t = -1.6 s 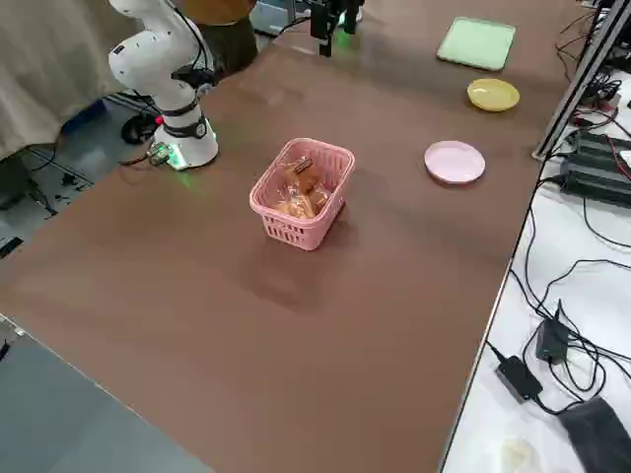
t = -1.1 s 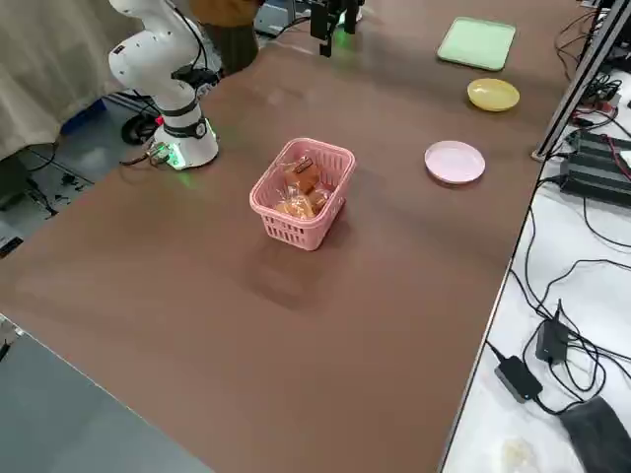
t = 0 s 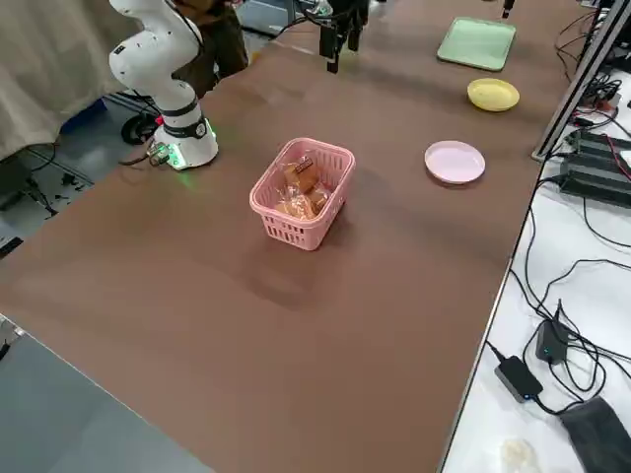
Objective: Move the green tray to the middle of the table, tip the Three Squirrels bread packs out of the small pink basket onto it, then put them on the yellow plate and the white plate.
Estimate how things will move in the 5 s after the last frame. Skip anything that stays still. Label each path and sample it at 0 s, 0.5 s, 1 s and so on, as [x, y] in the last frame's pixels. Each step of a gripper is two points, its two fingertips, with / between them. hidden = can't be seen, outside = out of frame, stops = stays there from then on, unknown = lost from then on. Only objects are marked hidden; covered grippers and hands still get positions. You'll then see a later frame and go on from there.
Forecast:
green tray: [476, 43] [476, 43] [476, 43] [476, 44] [476, 44] [459, 50] [431, 59] [407, 71] [391, 89] [378, 102] [378, 102]
small pink basket: [303, 194] [303, 194] [303, 194] [303, 194] [303, 194] [303, 194] [303, 194] [303, 194] [303, 194] [304, 192] [310, 183]
left gripper: [332, 72]/[353, 50] [328, 97]/[347, 77] [324, 123]/[340, 103] [324, 138]/[336, 122] [325, 151]/[331, 140] [325, 159]/[329, 150] [325, 162]/[328, 155] [325, 164]/[327, 159] [325, 166]/[327, 161] [327, 165]/[329, 160] [334, 155]/[336, 150]
right gripper: [505, 18]/[511, 0] [498, 24]/[504, 9] [491, 31]/[496, 17] [490, 30]/[494, 20] [489, 28]/[492, 22] [476, 33]/[478, 29] [455, 42]/[457, 38] [440, 53]/[443, 47] [432, 63]/[437, 52] [426, 72]/[433, 56] outside

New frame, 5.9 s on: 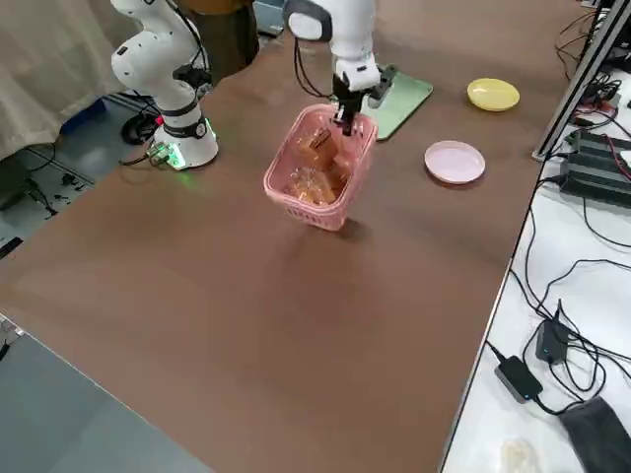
small pink basket: [321, 168] [355, 103] [370, 83] [385, 62] [399, 41] [399, 41] [398, 40] [398, 41] [401, 46] stops
wrapped bread pack: [312, 188] [344, 124] [360, 107] [376, 89] [392, 72] [393, 72] [394, 71] [395, 72] [396, 75] [386, 85] [373, 97]
wrapped bread pack: [333, 180] [367, 112] [381, 93] [395, 74] [409, 54] [408, 57] [406, 60] [406, 63] [407, 65] [406, 68] [405, 71]
wrapped bread pack: [310, 175] [341, 107] [357, 90] [372, 72] [387, 54] [385, 55] [383, 55] [381, 56] [383, 60] [385, 64] [387, 69]
wrapped bread pack: [318, 148] [353, 87] [369, 69] [385, 51] [400, 33] [403, 36] [407, 39] [409, 42] [409, 47] hidden hidden
left gripper: [346, 135]/[348, 130] [381, 73]/[383, 68] [388, 53]/[390, 49] [395, 34]/[398, 29] [402, 14]/[405, 10] [402, 11]/[406, 7] [402, 8]/[406, 5] [404, 7]/[407, 4] [410, 12]/[413, 8] stops

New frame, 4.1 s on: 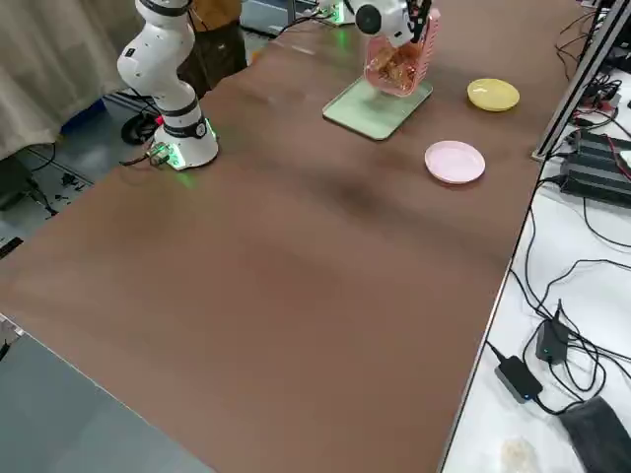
small pink basket: [401, 47] [403, 46] [405, 44] [406, 43] [405, 44] [404, 46] [402, 45] [401, 43] [400, 40] [402, 35] [402, 30]
wrapped bread pack: [396, 76] [383, 87] [370, 99] [360, 108] [360, 109] [360, 109] stops
wrapped bread pack: [407, 65] [406, 69] [405, 72] [404, 76] [404, 79] [403, 83] stops
wrapped bread pack: [384, 61] [385, 65] [387, 70] [388, 75] [387, 85] [387, 95] [385, 98] stops
left gripper: [411, 13]/[414, 9] [410, 10]/[413, 7] [409, 8]/[412, 5] [407, 6]/[410, 4] [401, 8]/[404, 7] [395, 10]/[398, 9] [392, 9]/[396, 8] [390, 6]/[394, 5] [388, 4]/[392, 3] [393, 5]/[397, 4] [394, 6]/[398, 5]

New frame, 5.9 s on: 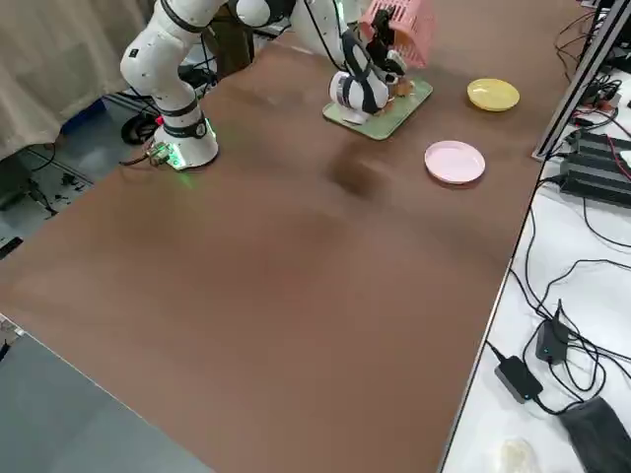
small pink basket: [398, 26] [397, 28] [395, 31] [397, 28] [399, 26] [399, 22] [403, 16] [396, 26] [405, 15] [402, 11] [396, 10]
left gripper: [382, 11]/[385, 10] [379, 13]/[383, 12] [377, 16]/[381, 15] [378, 13]/[381, 12] [378, 10]/[382, 9] [379, 7]/[383, 6] [382, 1]/[386, 1] [374, 13]/[378, 12] [383, 3]/[387, 3] [377, 3]/[381, 2] [366, 6]/[370, 5]

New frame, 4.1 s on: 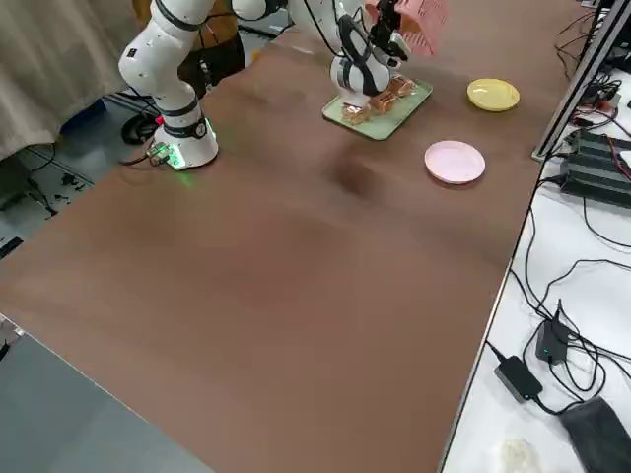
small pink basket: [407, 12] [401, 11] [395, 9] [390, 4] hidden hidden hidden hidden hidden hidden hidden
left gripper: [385, 0]/[389, 0] [375, 3]/[378, 3] [364, 5]/[368, 4] [355, 3]/[359, 2] [353, 1]/[357, 1] [352, 1]/[356, 0] [352, 0]/[356, 0] [352, 0]/[356, 0] [351, 0]/[355, 0] [349, 0]/[353, 0] [358, 0]/[362, 0]

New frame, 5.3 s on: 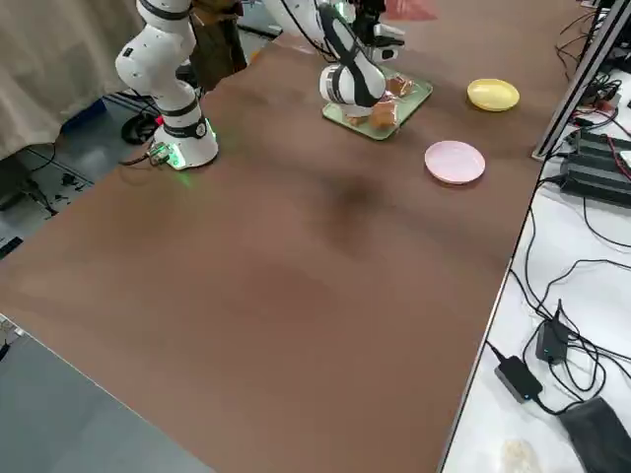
small pink basket: [399, 1] [397, 12] [382, 41] [346, 98] [310, 155] [285, 195] [283, 204] [289, 204] [294, 205] stops
wrapped bread pack: [399, 86] [399, 86] [399, 86] [399, 86] [399, 86] [399, 86] [403, 86] [413, 85] [422, 85] stops
left gripper: [365, 0]/[369, 0] [372, 0]/[376, 0] [366, 20]/[369, 19] [341, 70]/[344, 68] [316, 120]/[319, 117] [300, 158]/[303, 154] [302, 171]/[305, 166] [309, 173]/[312, 168] [316, 174]/[319, 169] [321, 175]/[325, 168] [322, 175]/[330, 162]
right gripper: outside outside [441, 38]/[458, 31] [422, 54]/[440, 46] [404, 69]/[422, 61] [391, 82]/[410, 73] [393, 86]/[410, 78] [403, 87]/[416, 80] [413, 88]/[423, 81] [419, 85]/[428, 78] [418, 77]/[429, 67]

